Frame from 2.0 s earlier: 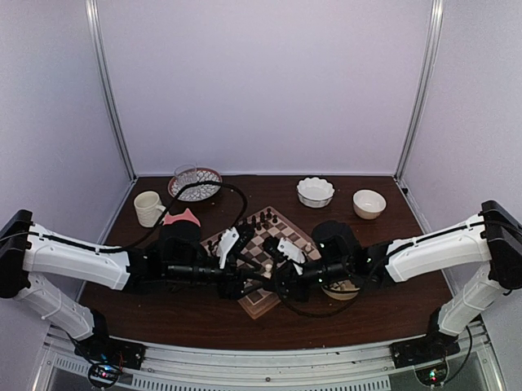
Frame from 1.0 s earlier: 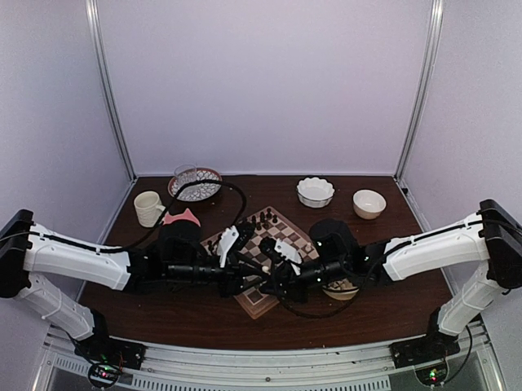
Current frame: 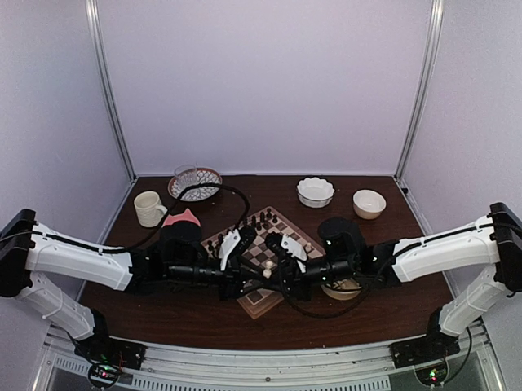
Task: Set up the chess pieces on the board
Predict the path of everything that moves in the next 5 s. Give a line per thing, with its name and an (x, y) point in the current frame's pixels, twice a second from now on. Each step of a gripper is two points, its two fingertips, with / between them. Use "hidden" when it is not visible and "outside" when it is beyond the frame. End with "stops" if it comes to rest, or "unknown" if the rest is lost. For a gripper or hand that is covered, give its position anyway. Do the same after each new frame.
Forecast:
robot's left gripper: (265, 274)/(269, 283) (266, 276)/(269, 283) (267, 273)/(269, 279) (270, 274)/(271, 278) (268, 277)/(270, 280) (269, 281)/(271, 284) (271, 281)/(272, 284) (271, 283)/(272, 287) (269, 279)/(273, 292) (271, 282)/(274, 291) (273, 285)/(274, 288)
robot's right gripper: (262, 286)/(263, 283) (262, 288)/(263, 285) (262, 290)/(262, 288) (262, 291)/(263, 287) (268, 286)/(272, 272) (273, 277)/(276, 269) (271, 279)/(273, 273) (269, 280)/(270, 276) (269, 281)/(270, 277) (271, 273)/(272, 270) (270, 277)/(274, 266)

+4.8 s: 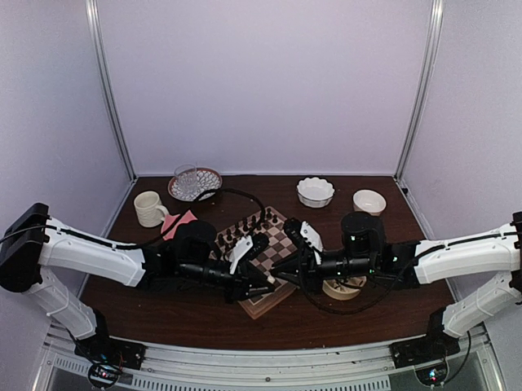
white chess piece: (271, 279) (272, 277) (276, 273) (304, 248) (321, 237) (334, 229) hidden hidden hidden hidden hidden
robot's left gripper: (272, 284)/(274, 289) (273, 285)/(274, 288) (273, 285)/(274, 288) (273, 285)/(275, 288) (274, 284)/(275, 288) (273, 284)/(275, 287) (273, 286)/(275, 289) (273, 285)/(274, 288) (271, 279)/(273, 282) (266, 274)/(268, 277) (263, 271)/(265, 274)
robot's right gripper: (271, 273)/(272, 270) (271, 275)/(273, 269) (277, 268)/(278, 265) (304, 244)/(306, 241) (318, 233)/(321, 231) (334, 228)/(337, 226) (335, 226)/(339, 224) (336, 225)/(339, 224) (340, 224)/(343, 222) (340, 228)/(344, 226) (332, 238)/(336, 237)

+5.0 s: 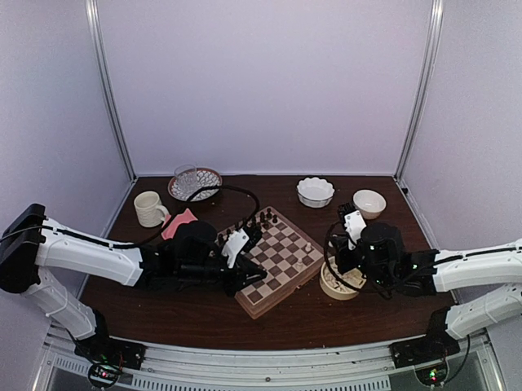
robot's right gripper: (332, 238)/(336, 237) (318, 246)/(321, 245) (314, 248)/(317, 246) stops

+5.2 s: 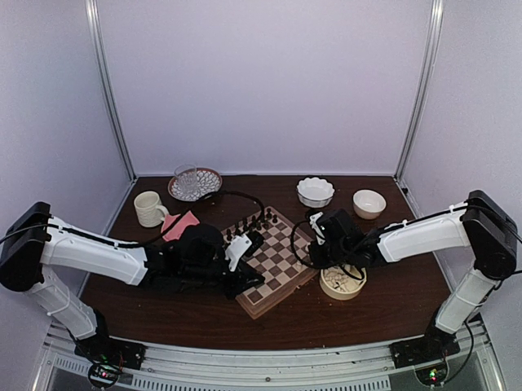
robot's left gripper: (260, 276)/(263, 279) (260, 277)/(263, 280) (261, 277)/(263, 280) (262, 278)/(264, 281) (269, 284)/(272, 287) (263, 284)/(269, 289) (262, 283)/(270, 289) (261, 284)/(266, 287) (255, 277)/(259, 280) (253, 274)/(258, 279) (248, 275)/(254, 280)
robot's right gripper: (311, 249)/(315, 247) (312, 248)/(315, 247) (311, 249)/(318, 246) (311, 246)/(322, 239) (299, 252)/(309, 243) (294, 257)/(304, 247) (293, 258)/(303, 247) (291, 260)/(301, 249) (283, 271)/(291, 259) (277, 277)/(285, 264) (277, 278)/(284, 264)

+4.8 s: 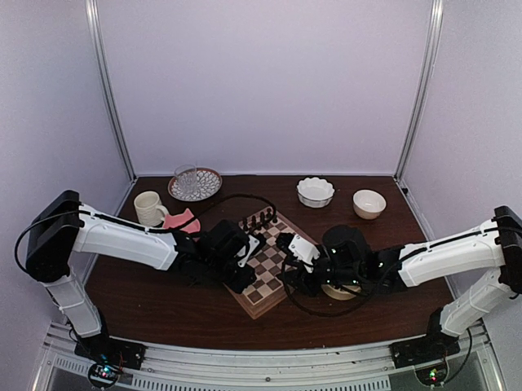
robot's left gripper: (248, 275)/(255, 280) (250, 277)/(256, 281) (253, 278)/(255, 280) (256, 280)/(259, 282) (259, 281)/(261, 283) (260, 282)/(263, 284) (265, 287)/(267, 289) (268, 289)/(270, 291) (266, 291)/(271, 295) (263, 284)/(270, 290) (257, 273)/(264, 282)
robot's right gripper: (277, 277)/(285, 264) (277, 278)/(284, 265) (277, 279)/(284, 265) (273, 286)/(281, 268) (273, 291)/(279, 267) (272, 303)/(272, 281) (270, 296)/(271, 279) (269, 296)/(270, 282) (271, 293)/(271, 288) (270, 288)/(271, 283) (266, 277)/(268, 272)

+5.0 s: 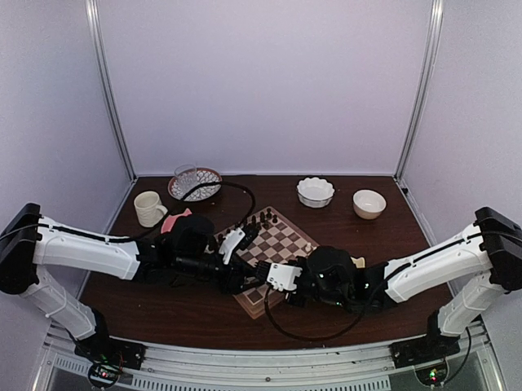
robot's left gripper: (257, 273)/(264, 282) (262, 271)/(265, 275) (262, 271)/(266, 276) (261, 272)/(262, 274) (256, 271)/(259, 272) (252, 277)/(257, 281) (243, 271)/(254, 280) (209, 245)/(223, 250) (189, 237)/(205, 239) stops
robot's right gripper: (266, 277)/(268, 272) (264, 279)/(266, 274) (265, 277)/(267, 272) (265, 282)/(270, 269) (274, 280)/(284, 257) (276, 275)/(287, 253) (275, 268)/(289, 248) (254, 254)/(267, 238) (247, 277)/(258, 264) (254, 278)/(263, 268) (254, 282)/(260, 276)

